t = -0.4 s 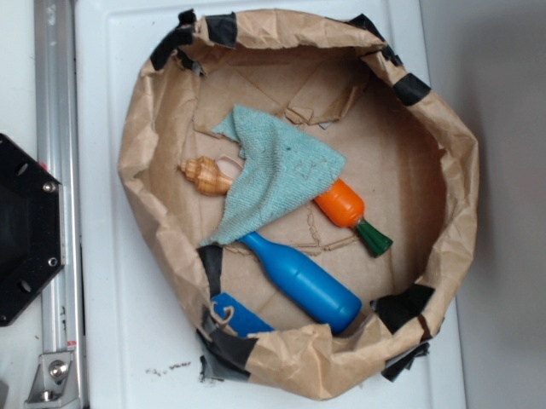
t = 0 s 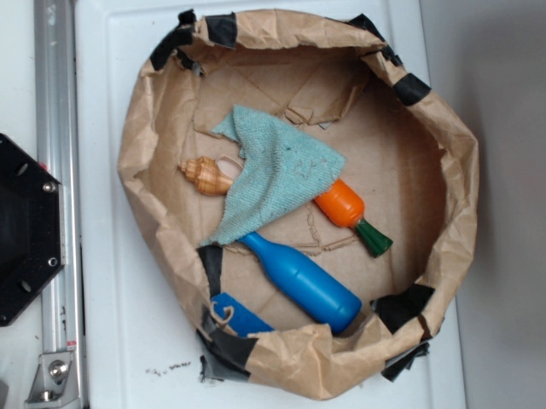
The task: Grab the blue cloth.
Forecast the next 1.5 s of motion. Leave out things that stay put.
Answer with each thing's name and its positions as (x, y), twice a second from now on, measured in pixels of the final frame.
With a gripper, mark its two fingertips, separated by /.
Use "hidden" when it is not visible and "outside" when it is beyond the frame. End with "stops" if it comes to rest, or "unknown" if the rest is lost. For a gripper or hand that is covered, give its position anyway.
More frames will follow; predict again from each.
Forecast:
blue plastic bottle: (303, 283) (301, 284) (294, 290) (287, 295)
black robot gripper: outside (210, 216)/(209, 48) (246, 222)/(247, 77) (281, 229)/(284, 105)

